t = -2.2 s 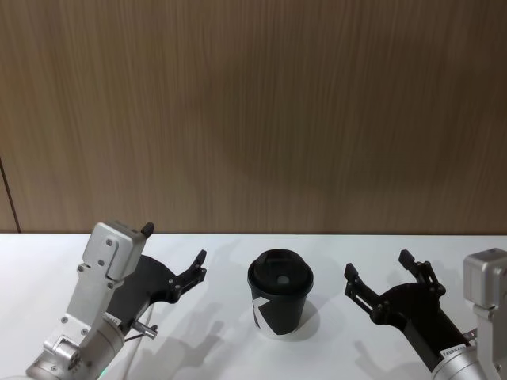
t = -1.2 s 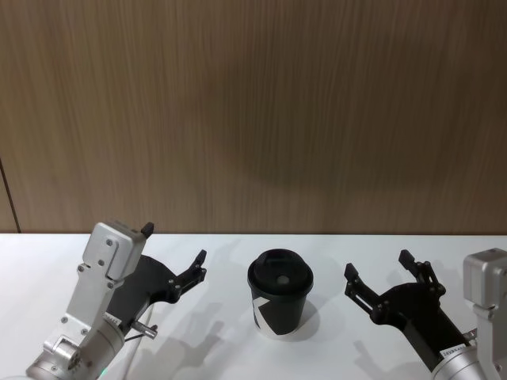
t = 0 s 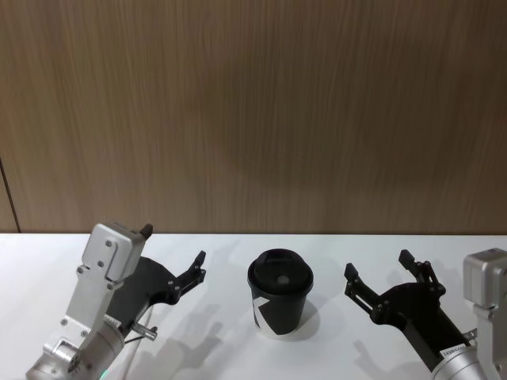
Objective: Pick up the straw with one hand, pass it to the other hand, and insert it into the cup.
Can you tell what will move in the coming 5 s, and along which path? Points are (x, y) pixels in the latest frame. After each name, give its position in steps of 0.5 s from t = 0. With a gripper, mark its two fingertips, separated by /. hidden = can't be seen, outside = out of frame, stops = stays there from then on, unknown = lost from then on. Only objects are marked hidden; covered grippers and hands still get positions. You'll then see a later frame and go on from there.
robot's left gripper: (150, 226)/(201, 253) (130, 256)/(185, 274) (100, 289)/(157, 299) (85, 297)/(141, 307) (76, 306)/(131, 315) (75, 305)/(129, 318) (87, 305)/(139, 322) (87, 313)/(140, 329) (94, 319)/(146, 334) (100, 329)/(151, 343) (101, 337)/(153, 350)

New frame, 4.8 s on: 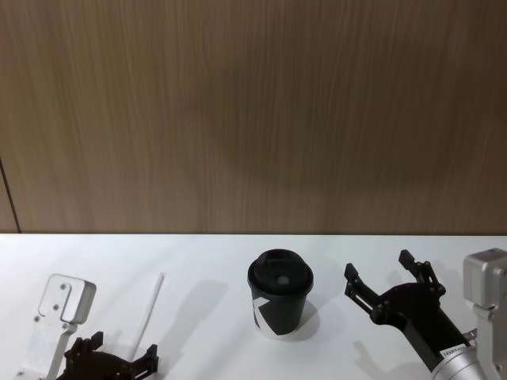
robot's left gripper: (101, 334)/(153, 348) (100, 341)/(152, 352) (98, 343)/(151, 351) (98, 343)/(150, 350) (102, 343)/(143, 348) (105, 344)/(141, 348) (109, 345)/(139, 349) (111, 345)/(136, 349) (113, 346)/(133, 349) (116, 347)/(130, 349) (118, 347)/(128, 349)

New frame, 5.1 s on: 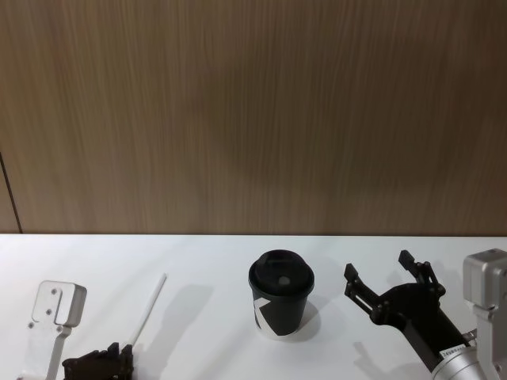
white straw: (141, 326) (139, 326) (142, 322) (145, 298) (157, 250) (177, 200) (197, 150) (224, 146) (253, 151) (265, 156) (270, 157)
robot's left gripper: (118, 347)/(127, 349) (120, 348)/(125, 349) (121, 349)/(123, 349) (122, 326)/(124, 327) (129, 275)/(131, 275) (142, 221)/(144, 222) (158, 193)/(160, 194) (181, 190)/(183, 191) (207, 194)/(209, 195) (218, 198)/(220, 199) (222, 199)/(223, 201)
robot's right gripper: (351, 266)/(404, 252) (351, 266)/(404, 252) (351, 266)/(404, 252) (351, 266)/(404, 252) (351, 266)/(404, 252) (351, 266)/(404, 252) (351, 266)/(404, 252) (351, 266)/(404, 252) (351, 266)/(404, 252) (351, 266)/(404, 252) (348, 245)/(400, 234)

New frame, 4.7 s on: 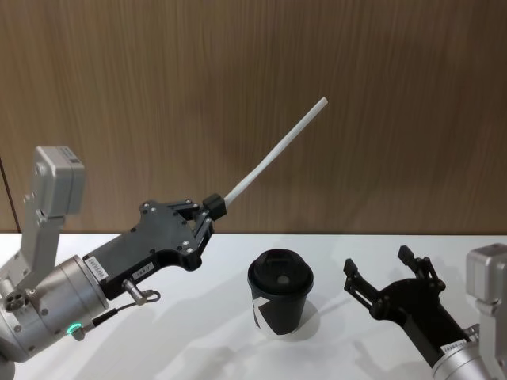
robot's right gripper: (350, 261)/(403, 248) (346, 229)/(397, 222) (339, 199)/(382, 206) (330, 174)/(359, 200) (314, 171)/(338, 197) (293, 197)/(320, 205) (289, 186)/(313, 188) (291, 158)/(318, 165) (279, 154)/(313, 162) (269, 151)/(304, 160) (263, 149)/(298, 161)

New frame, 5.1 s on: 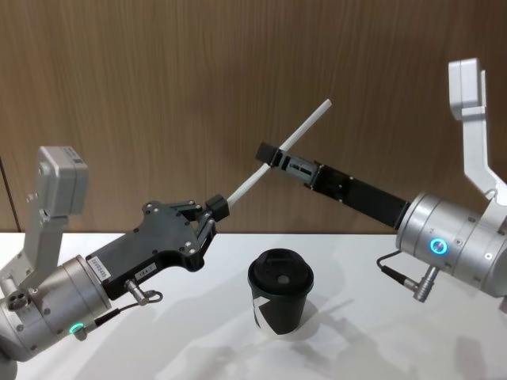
white straw: (272, 158) (272, 158) (272, 158) (272, 159) (274, 162) (279, 164) (281, 165) (285, 165) (289, 166) (296, 168) (304, 178)
robot's left gripper: (223, 200)/(225, 201) (223, 200)/(225, 201) (223, 200)/(225, 201) (223, 200)/(225, 201) (223, 200)/(225, 201) (223, 198)/(227, 202) (218, 188)/(239, 208) (209, 181)/(249, 217) stops
robot's right gripper: (263, 148)/(298, 160) (260, 146)/(295, 161) (257, 147)/(292, 163) (260, 148)/(288, 160) (270, 152)/(281, 157) (277, 154)/(280, 156) (279, 155)/(281, 156) (283, 154)/(285, 154) (288, 150)/(290, 150) (293, 152)/(295, 151) (299, 169)/(301, 167)

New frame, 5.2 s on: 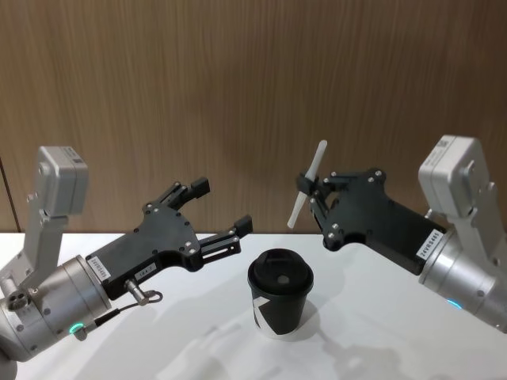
white straw: (307, 184) (307, 192) (307, 199) (301, 213) (296, 219) (294, 223) (294, 224) (295, 223) (296, 225) (295, 229) (294, 234)
robot's right gripper: (301, 175)/(303, 173) (302, 182)/(304, 179) (299, 192)/(300, 189) (293, 206)/(294, 204) (289, 211)/(290, 209) (287, 215)/(288, 213) (286, 215)/(287, 213) (289, 215)/(290, 212) (289, 215)/(290, 213) (288, 218)/(290, 216) (287, 219)/(288, 217)

